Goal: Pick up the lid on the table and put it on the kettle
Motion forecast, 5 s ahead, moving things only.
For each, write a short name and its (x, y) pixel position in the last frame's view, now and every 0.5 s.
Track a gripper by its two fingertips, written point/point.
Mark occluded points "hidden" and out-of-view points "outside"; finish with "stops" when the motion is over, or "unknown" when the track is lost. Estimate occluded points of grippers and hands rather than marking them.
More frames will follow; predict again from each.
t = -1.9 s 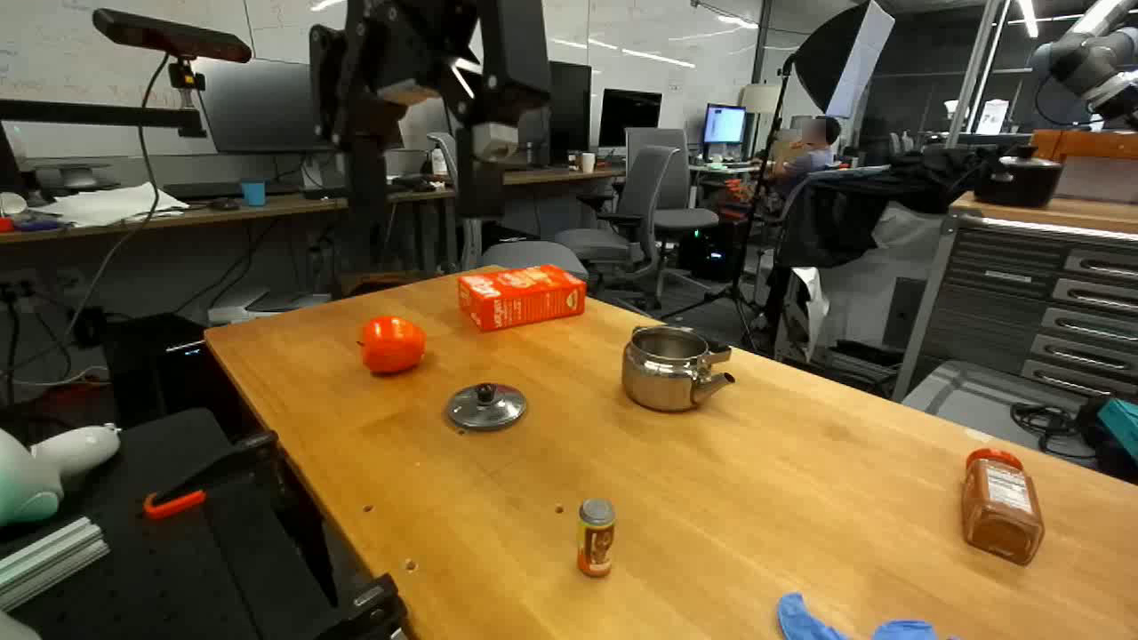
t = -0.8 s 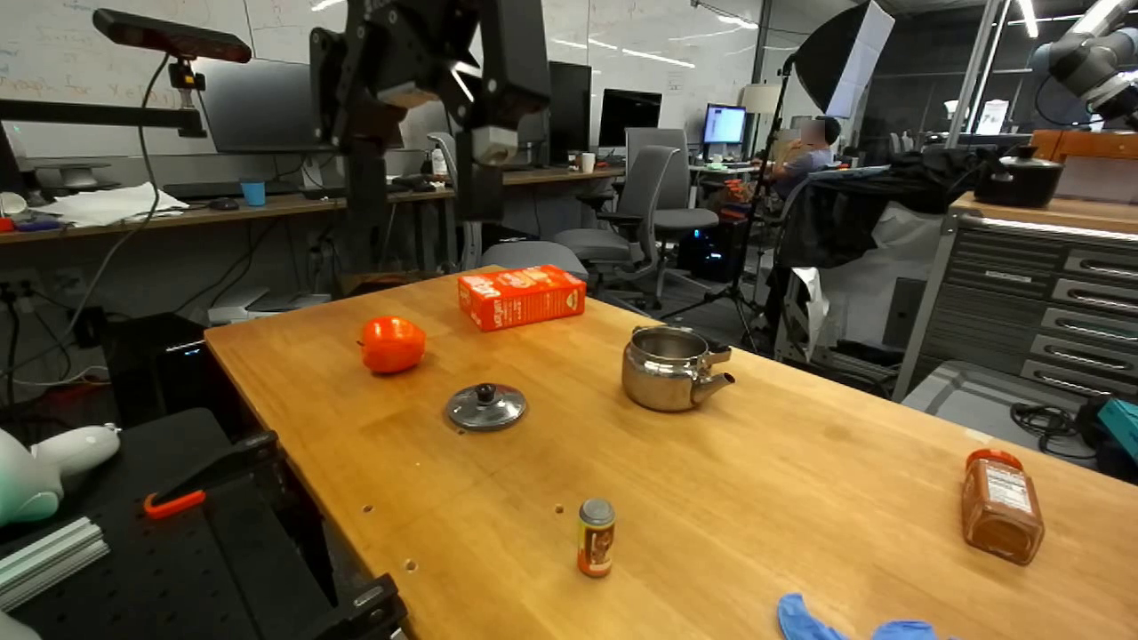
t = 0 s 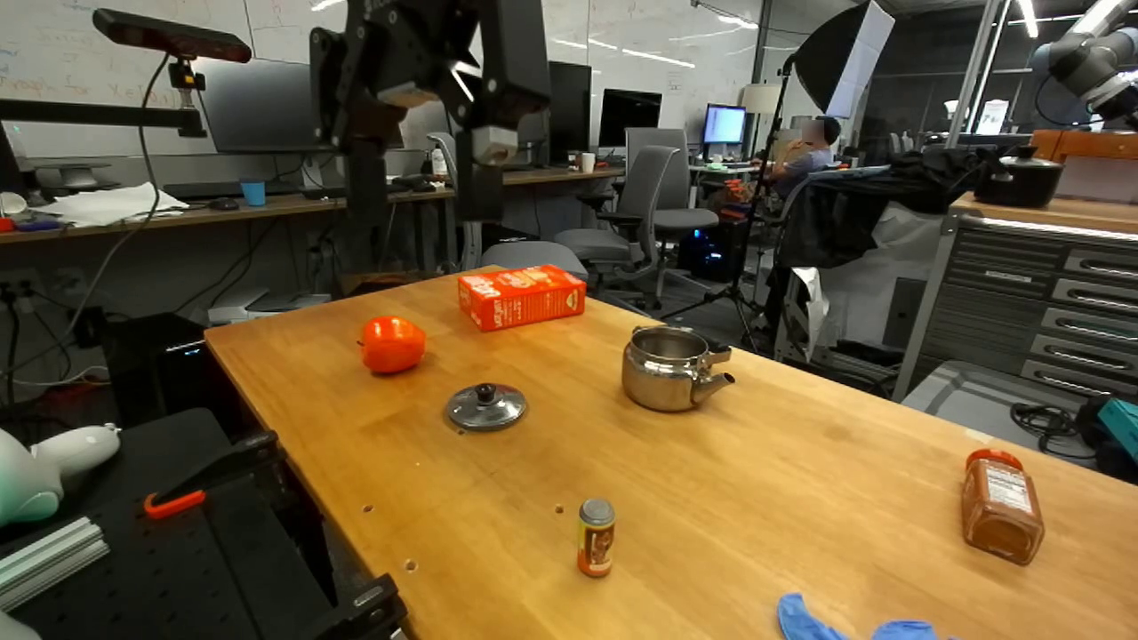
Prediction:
gripper: (484, 220)/(376, 226) (484, 220)/(376, 226) (502, 216)/(411, 207) (521, 217)/(439, 202) (521, 236)/(447, 226) (507, 263)/(437, 253) (487, 299)/(420, 286) (488, 331)/(423, 317) (484, 352)/(425, 338) (495, 353)/(442, 339) (501, 369)/(450, 354)

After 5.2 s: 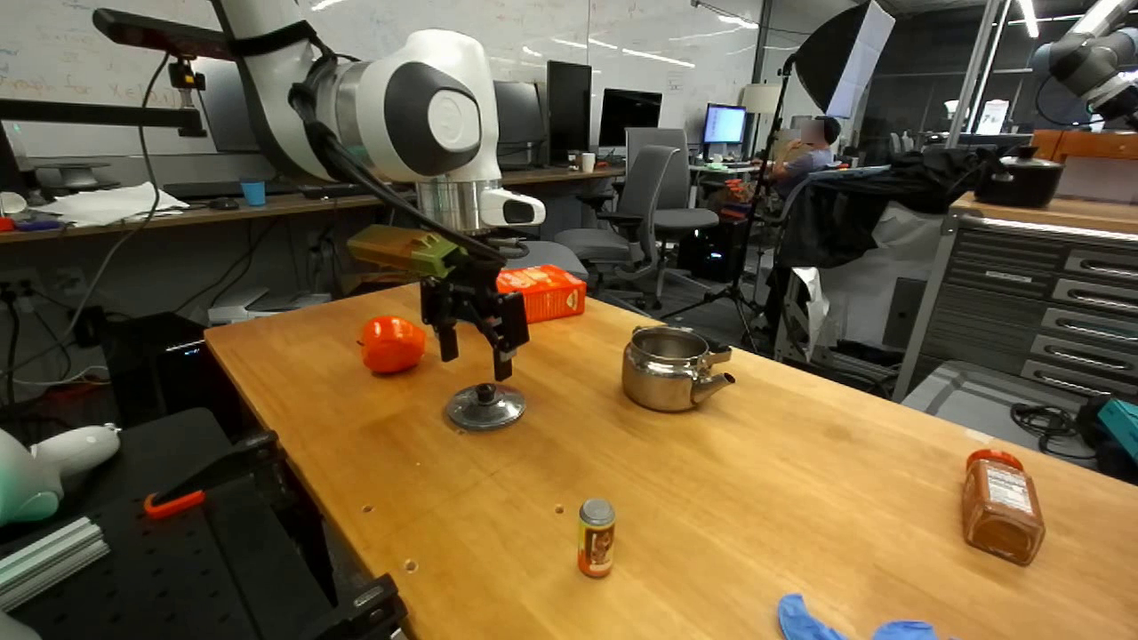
metal lid with black knob: (485, 405) (485, 405) (485, 405) (488, 406) (490, 401) (502, 384) (530, 348) (560, 315) (596, 294) (637, 290) (661, 306)
gripper: (501, 376)/(451, 359) (502, 389)/(454, 369) (501, 402)/(460, 383) (492, 399)/(475, 391) (490, 398)/(477, 391) (502, 382)/(488, 376) (530, 344)/(515, 338) (561, 310)/(545, 306) (595, 288)/(580, 284) (641, 283)/(626, 279) (667, 302)/(653, 297)

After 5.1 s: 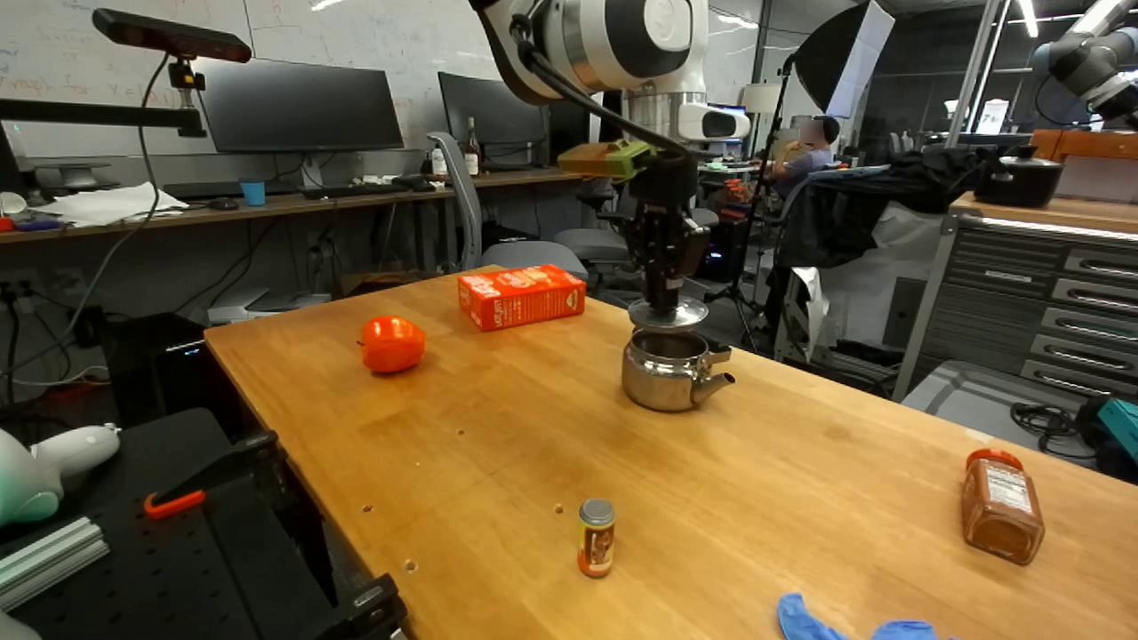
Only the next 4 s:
metal lid with black knob: (667, 311) (670, 328) (669, 338) stops
gripper: (669, 307)/(656, 302) (671, 323)/(658, 318) (672, 332)/(659, 327) (667, 340)/(654, 333) (669, 342)/(651, 332) (680, 330)/(634, 308) (667, 291)/(611, 272) (641, 248)/(576, 236) (593, 236)/(522, 227)

